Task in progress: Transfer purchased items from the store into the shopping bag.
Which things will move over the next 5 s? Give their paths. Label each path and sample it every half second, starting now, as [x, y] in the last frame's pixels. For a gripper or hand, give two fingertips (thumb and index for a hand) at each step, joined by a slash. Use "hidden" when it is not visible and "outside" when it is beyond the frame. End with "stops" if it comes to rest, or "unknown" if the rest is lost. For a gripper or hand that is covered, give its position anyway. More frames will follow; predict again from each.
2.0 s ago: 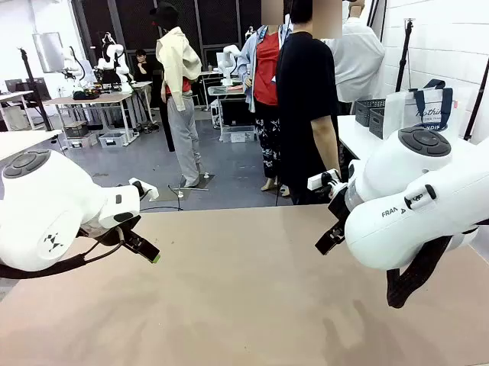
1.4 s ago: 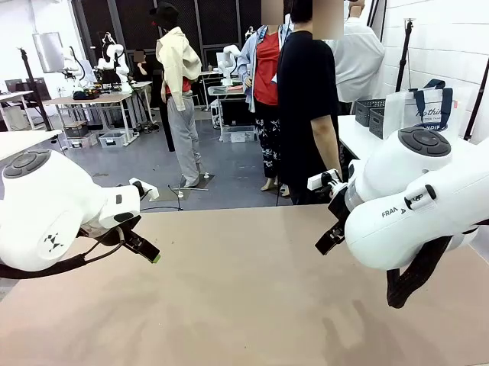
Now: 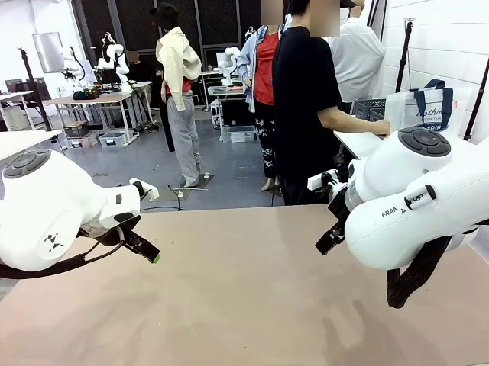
translucent shopping bag with navy handles: [423, 119] [415, 118] [398, 113] [376, 103] [348, 113] [297, 152] [275, 185] [262, 215] [251, 239] stops
hand on the left: [387, 124]/[388, 134] [375, 121]/[378, 132] [357, 116]/[364, 127] [332, 110]/[347, 118] [305, 123]/[318, 128] [276, 150]/[282, 163] [259, 169]/[261, 184] [244, 184]/[244, 201] [232, 197]/[230, 215] [231, 200]/[228, 214] [229, 203]/[225, 213]
hand on the right: outside [336, 140]/[337, 151] [342, 133]/[341, 143] [337, 124]/[343, 133] outside [309, 159]/[311, 176] [300, 178]/[303, 197] [288, 201]/[292, 224] [282, 218]/[288, 241] [301, 205]/[305, 221] [319, 193]/[323, 202]
robot's left gripper: [156, 261]/[132, 246] [156, 261]/[132, 246] [156, 261]/[132, 246] [156, 261]/[132, 246] [156, 261]/[132, 246] [156, 261]/[132, 246] [156, 261]/[132, 246] [156, 261]/[132, 246] [159, 260]/[134, 245] [165, 248]/[143, 234] [172, 222]/[149, 211]
robot's right gripper: [346, 234]/[321, 253] [346, 234]/[321, 253] [346, 234]/[321, 253] [346, 234]/[321, 253] [346, 234]/[321, 253] [346, 234]/[321, 253] [346, 234]/[321, 253] [346, 234]/[321, 253] [344, 234]/[318, 252] [337, 223]/[308, 236] [336, 197]/[301, 205]

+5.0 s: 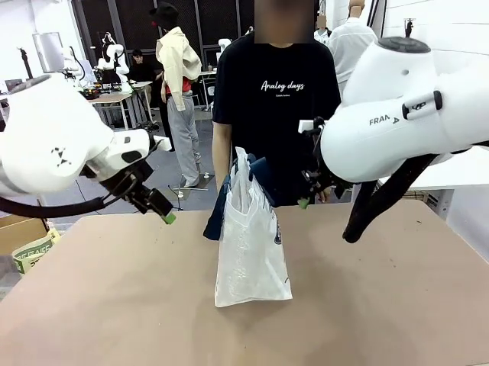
hand on the left: [229, 203]/[225, 213] [232, 199]/[228, 210] [235, 195]/[231, 206] [243, 194]/[240, 205] [273, 205]/[275, 214] [304, 196]/[309, 204] [338, 158]/[342, 168] [371, 120]/[374, 132] [381, 114]/[384, 125] [385, 115]/[389, 125] [387, 116]/[392, 125]
hand on the right: [319, 193]/[323, 202] [316, 192]/[319, 201] [312, 191]/[315, 200] [309, 190]/[312, 200] outside outside outside outside outside outside [373, 107]/[379, 115]
robot's left gripper: [172, 222]/[149, 211] [185, 210]/[162, 200] [189, 195]/[165, 187] [198, 183]/[173, 176] [214, 173]/[189, 169] [224, 179]/[199, 176] [227, 178]/[201, 176] [230, 179]/[205, 177] [230, 186]/[201, 186] [236, 174]/[202, 181] [241, 182]/[208, 190]
robot's right gripper: [336, 197]/[301, 205] [341, 183]/[306, 192] [332, 174]/[294, 178] [304, 142]/[264, 144] [293, 147]/[255, 147] [289, 157]/[253, 154] [283, 170]/[246, 169] [286, 183]/[249, 182] [285, 179]/[248, 177] [285, 182]/[249, 180] [284, 184]/[249, 182]

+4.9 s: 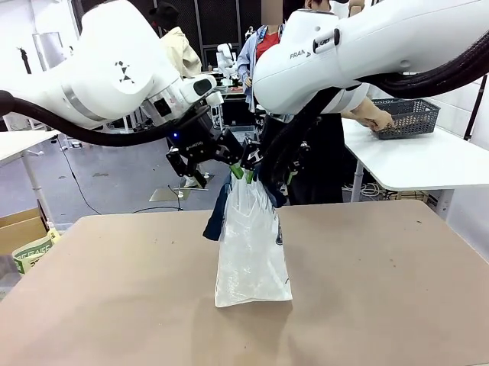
translucent shopping bag with navy handles: [251, 239] [251, 239] [250, 236] [245, 231] [243, 229] stops
dark gray plastic basket: [403, 119] [403, 115] [401, 128] [380, 164] [372, 194] [378, 217] [386, 234] [393, 242] stops
brown notebook: hidden hidden hidden [364, 178] [361, 197] [366, 218] [374, 233] [378, 240] [378, 240] [374, 236] [387, 204]
hand on the left: [388, 117]/[393, 126] [381, 114]/[389, 124] [364, 125]/[374, 138] [330, 148]/[336, 163] [324, 168]/[326, 186] [326, 186]/[324, 204] [329, 192]/[327, 213] [332, 191]/[330, 220] [332, 191]/[330, 220] [332, 191]/[330, 220] [353, 212]/[345, 234]
hand on the right: [374, 108]/[380, 115] [369, 106]/[377, 115] [362, 116]/[371, 124] [341, 138]/[354, 149] [343, 158]/[354, 167] [349, 171]/[362, 182] [354, 184]/[370, 196] [358, 188]/[374, 201] [370, 192]/[399, 209] [390, 235]/[410, 244] [402, 198]/[413, 207]
robot's left gripper: [241, 179]/[207, 187] [242, 183]/[208, 191] [231, 197]/[213, 201] [208, 199]/[206, 199] [186, 201]/[185, 201] [180, 201]/[179, 201] [183, 204]/[182, 204] stops
robot's right gripper: [285, 184]/[249, 182] [283, 184]/[248, 181] [274, 188]/[256, 187] [279, 193]/[278, 193] [309, 194]/[308, 195] [309, 190]/[309, 190] [305, 190]/[304, 190] stops

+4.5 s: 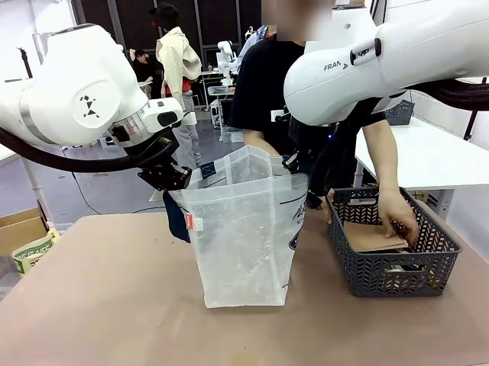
brown notebook: [374, 236] [387, 204] [399, 171] [409, 147] [385, 145] [304, 131] [244, 131] [230, 154] [236, 195] [241, 236] [244, 262]
black stapler: hidden hidden hidden [383, 249] [334, 185] [258, 127] [219, 108] [212, 111] [223, 133] [234, 156] [243, 221]
hand on the left: [332, 191]/[330, 220] [353, 212]/[345, 234] [373, 233]/[360, 247] [387, 245]/[370, 253] [331, 179]/[322, 190] [265, 121]/[259, 129] [232, 105]/[223, 111] [221, 110]/[212, 118] [230, 131]/[218, 141] [239, 152]/[225, 164] [254, 161]/[235, 179]
hand on the right: [390, 235]/[410, 244] [402, 198]/[413, 207] [414, 161]/[416, 170] [424, 133]/[418, 143] [403, 135]/[396, 147] [324, 131]/[320, 142] [267, 129]/[264, 143] [258, 131]/[257, 149] [272, 135]/[272, 149] [285, 139]/[287, 149] [293, 141]/[296, 149]

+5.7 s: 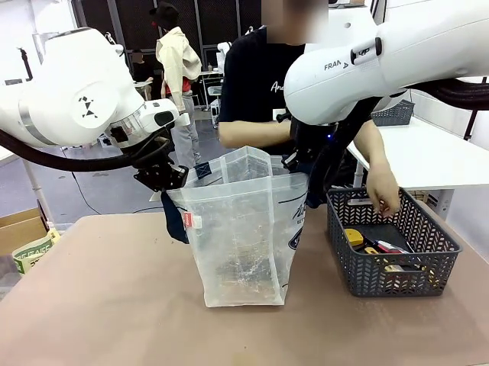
yellow tape measure: [352, 237] [354, 238] hidden hidden hidden hidden hidden hidden [235, 167] [243, 248] hidden
yellow and black hand tool: [377, 257] [371, 259] hidden hidden hidden hidden [381, 244] hidden [246, 176] [252, 257] hidden
white marker with blue cap: [396, 250] [394, 250] [399, 247] [404, 243] [407, 242] [405, 243] [387, 207] [333, 144] [276, 119] [255, 128] [239, 165]
red and black hand tool: [389, 251] [387, 252] [392, 248] [397, 245] [402, 243] [402, 240] [383, 204] [356, 157] hidden [248, 123] [232, 158]
hand on the left: [320, 141]/[324, 156] [366, 237]/[358, 246] [370, 241]/[362, 250] [375, 244]/[367, 254] [384, 249]/[375, 258] [387, 246]/[379, 255] [354, 206]/[350, 217] [290, 137]/[284, 151] [245, 133]/[233, 152] [237, 146]/[225, 165] [227, 106]/[227, 120]
hand on the right: [378, 212]/[386, 217] [371, 238]/[381, 244] [379, 238]/[395, 242] [386, 238]/[409, 241] [394, 239]/[417, 242] [392, 239]/[409, 242] [376, 202]/[388, 208] [331, 137]/[332, 152] [275, 111]/[271, 127] [248, 117]/[248, 136] [231, 152]/[242, 171]

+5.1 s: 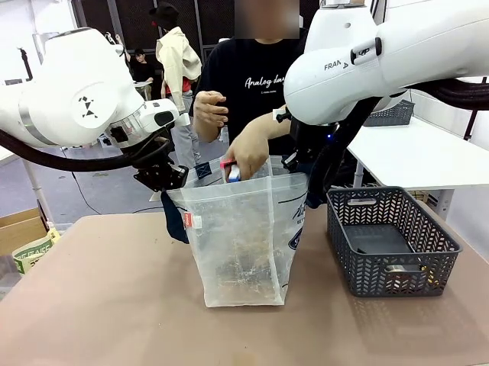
white marker with blue cap: [235, 172] [236, 216] hidden hidden hidden hidden hidden hidden hidden hidden hidden
red and black hand tool: [228, 165] [226, 214] [219, 289] stops
yellow utility knife: [422, 271] [422, 271] [422, 271] [422, 271] [422, 271] [422, 271] [414, 265] [398, 255] [379, 245] hidden hidden
hand on the left: [225, 98]/[228, 111] [214, 108]/[210, 114] [251, 130]/[252, 138] [329, 169]/[324, 178] [373, 225]/[361, 232] [378, 252]/[366, 257] [376, 252]/[366, 260] [375, 250]/[366, 260] [377, 247]/[366, 257] [352, 217]/[344, 226] [310, 166]/[308, 175]
hand on the right: [228, 159]/[241, 178] [226, 190]/[239, 206] [257, 156]/[268, 169] [342, 182]/[353, 196] [397, 237]/[412, 247] [407, 255]/[423, 262] [403, 254]/[420, 264] [393, 252]/[408, 264] [381, 251]/[393, 266] [377, 220]/[387, 234] [367, 165]/[374, 178]

